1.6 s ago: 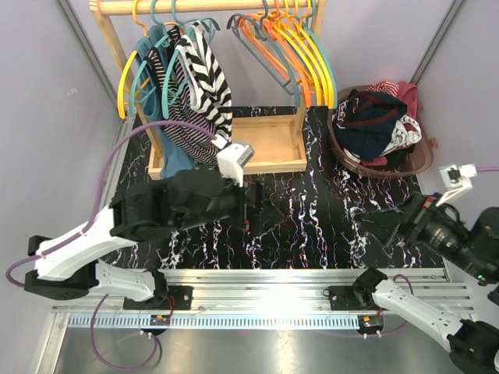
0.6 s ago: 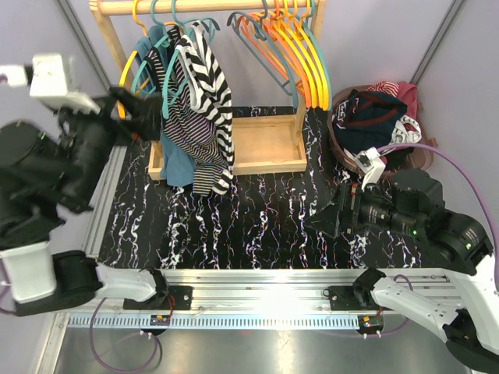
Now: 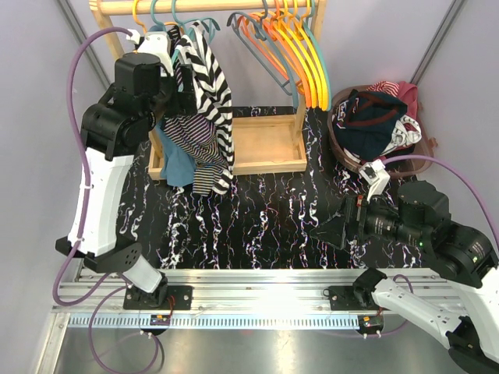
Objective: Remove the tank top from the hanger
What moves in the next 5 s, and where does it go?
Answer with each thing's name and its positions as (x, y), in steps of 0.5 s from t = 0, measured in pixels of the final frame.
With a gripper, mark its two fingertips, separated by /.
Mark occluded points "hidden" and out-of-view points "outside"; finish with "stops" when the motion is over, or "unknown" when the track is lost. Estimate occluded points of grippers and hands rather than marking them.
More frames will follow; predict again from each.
wide-striped black and white tank top: (209, 97) (212, 96) (216, 95) (219, 97) (215, 98) (207, 117) (207, 143) (233, 171) (253, 190) (258, 192) (258, 194)
teal plastic hanger: (186, 55) (192, 53) (198, 52) (201, 49) (193, 54) (180, 83) (180, 117) (215, 162) (240, 192) (248, 197) (247, 200)
thin-striped dark tank top: (186, 113) (186, 114) (187, 115) (187, 115) (186, 116) (184, 117) (181, 119) (185, 121) stops
robot's left gripper: (159, 97)/(192, 97) (174, 95)/(190, 94) (189, 91)/(191, 91) (190, 83)/(192, 83) (187, 94)/(189, 94) (168, 137)/(170, 137) (176, 175)/(177, 175) (206, 216)/(207, 217) (227, 231)/(228, 232) (224, 229)/(225, 229) (219, 232)/(220, 233)
robot's right gripper: (311, 231)/(330, 224) (311, 230)/(330, 224) (313, 232)/(331, 226) (315, 233)/(334, 229) (312, 233)/(331, 230) (309, 233)/(329, 230) (308, 231)/(327, 225) (288, 195)/(309, 188) (281, 176)/(306, 175) (309, 182)/(309, 182) (305, 187)/(305, 187)

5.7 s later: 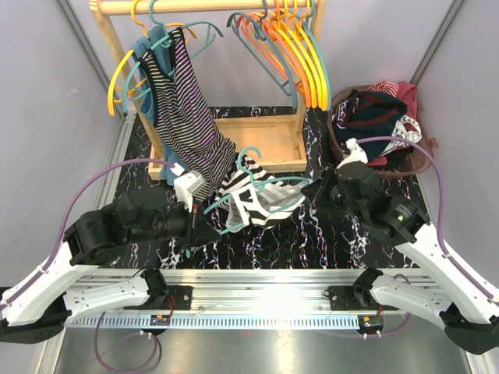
wide-striped black and white tank top: (257, 196) (250, 193) (246, 194) (250, 196) (255, 195) (263, 209) (268, 220) stops
teal plastic hanger: (246, 202) (242, 190) (241, 186) (244, 192) (266, 191) (310, 184) (325, 188) (313, 199) (303, 196) (254, 170) (224, 102)
robot's left gripper: (219, 233)/(220, 234) (217, 228)/(218, 228) (216, 225)/(217, 226) (219, 235)/(220, 236) (240, 240)/(241, 241) (229, 225)/(248, 241) (242, 223)/(259, 243) (254, 229)/(266, 255) (257, 235)/(258, 238) (224, 217)/(226, 219) (205, 139)/(209, 140)
robot's right gripper: (305, 190)/(306, 190) (310, 192)/(318, 194) (291, 188)/(314, 193) (283, 163)/(291, 179) (275, 160)/(275, 160) (305, 151)/(305, 152) (338, 161)/(338, 161) (326, 161)/(326, 162) (317, 161)/(316, 163) (344, 144)/(334, 169) (384, 168)/(376, 189)

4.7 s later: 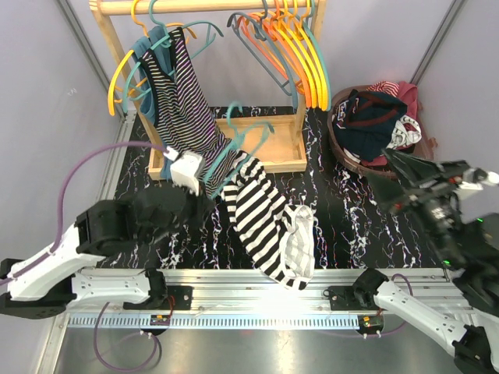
wide-striped black and white tank top: (269, 221) (269, 221) (269, 221) (269, 221) (269, 221) (269, 221) (278, 224) (277, 219) (266, 220) (286, 226) (345, 132)
teal plastic hanger: (231, 157) (221, 74) (222, 56) (239, 53) (241, 54) (241, 55) (243, 55) (241, 55) (237, 55) stops
robot's left gripper: (211, 200)/(214, 201) (209, 119)/(212, 119) (211, 96)/(214, 97) (226, 91)/(231, 92) (213, 151)/(246, 158) (207, 203)/(236, 211) (199, 209)/(226, 215) (200, 208)/(225, 215) (192, 207)/(216, 215) (189, 208)/(212, 219) (202, 205)/(225, 219)
robot's right gripper: (383, 148)/(368, 169) (388, 177)/(380, 197) (395, 191)/(388, 210) (384, 195)/(381, 214) (298, 223)/(323, 230) (265, 218)/(289, 212) (277, 229)/(277, 229) (285, 204)/(285, 204) (250, 204)/(273, 197) (269, 200)/(270, 200) (359, 113)/(360, 115)

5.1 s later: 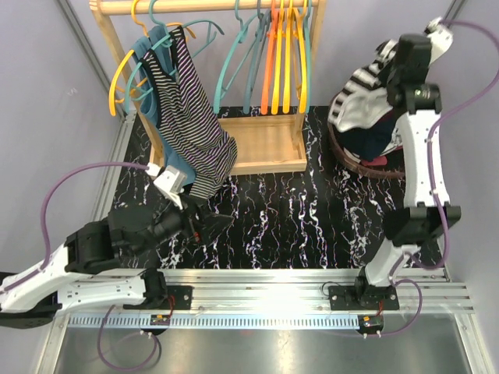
wide-striped black and white tank top: (365, 95) (369, 121) (371, 127) stops
thin-striped dark tank top: (191, 123) (191, 123) (191, 123) (191, 123) (191, 123) (191, 123) (191, 123) (194, 122) (197, 121) (201, 120) (204, 117)
teal plastic hanger: (166, 55) (166, 55) (166, 55) (166, 55) (166, 55) (166, 55) (167, 55) (170, 55) (173, 55) (177, 53) (180, 50)
robot's left gripper: (208, 203)/(232, 217) (207, 196)/(233, 209) (145, 154)/(179, 159) (136, 112)/(176, 113) (133, 95)/(171, 97) (122, 92)/(158, 94) (120, 88)/(156, 90) (151, 89)/(160, 90) (154, 89)/(166, 91) (167, 87)/(169, 88) (171, 80)/(174, 81)
robot's right gripper: (389, 72)/(391, 73) (376, 130)/(380, 133) (387, 101)/(410, 117) (334, 125)/(349, 134) (317, 170)/(328, 167) (310, 172)/(320, 172) (305, 170)/(315, 171) (304, 173)/(315, 174) (304, 174)/(315, 175) (303, 171)/(314, 172) (302, 167)/(313, 170)

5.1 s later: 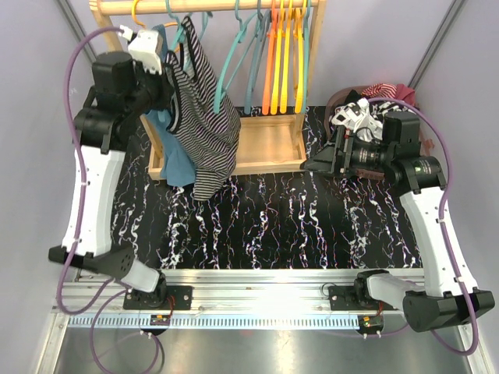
thin-striped dark tank top: (205, 116) (203, 147) (201, 176) (206, 193) (212, 199) (213, 199) (215, 199) (221, 198) (227, 198) (228, 201) (231, 200)
teal plastic hanger: (180, 50) (175, 119) (183, 176) (193, 207) (198, 213) (198, 211) (198, 210) (200, 209) (207, 213) (222, 225) (237, 218)
robot's left gripper: (170, 89)/(173, 89) (163, 158)/(166, 159) (171, 207)/(173, 208) (183, 242)/(185, 242) (181, 245)/(183, 245) (180, 243)/(182, 244) (181, 242)/(183, 243) (180, 241)/(182, 242) (191, 251)/(193, 251) (201, 256)/(202, 257) (203, 253)/(206, 255)
robot's right gripper: (302, 167)/(313, 170) (288, 175)/(299, 176) (241, 202)/(260, 189) (208, 190)/(233, 178) (231, 182)/(231, 182) (238, 185)/(259, 182) (235, 189)/(235, 189) (271, 182)/(277, 183) (263, 186)/(283, 197) (250, 189)/(258, 213) (243, 191)/(243, 192)

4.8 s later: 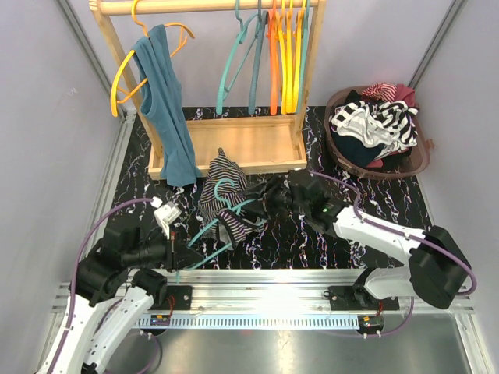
thin-striped dark tank top: (229, 201) (235, 199) (240, 209) (248, 220) stops
teal plastic hanger: (224, 225) (257, 207) (300, 177) (312, 198) (301, 201) (290, 200) (257, 192) (200, 161) (195, 89) (202, 50) (213, 51)
robot's left gripper: (202, 256)/(204, 257) (200, 237)/(214, 253) (208, 216)/(221, 234) (243, 218)/(247, 246) (248, 217)/(255, 246) (253, 230)/(253, 232) (231, 224)/(232, 225) (174, 212)/(176, 213) (173, 128)/(175, 128) (193, 86)/(195, 86) (190, 86)/(213, 92)
robot's right gripper: (239, 193)/(243, 205) (261, 180)/(261, 180) (290, 155)/(290, 155) (317, 168)/(317, 169) (318, 172)/(318, 173) (315, 174)/(315, 174) (330, 160)/(321, 184) (346, 160)/(343, 182) (276, 199)/(298, 207) (274, 225)/(299, 223) (260, 225)/(285, 218)

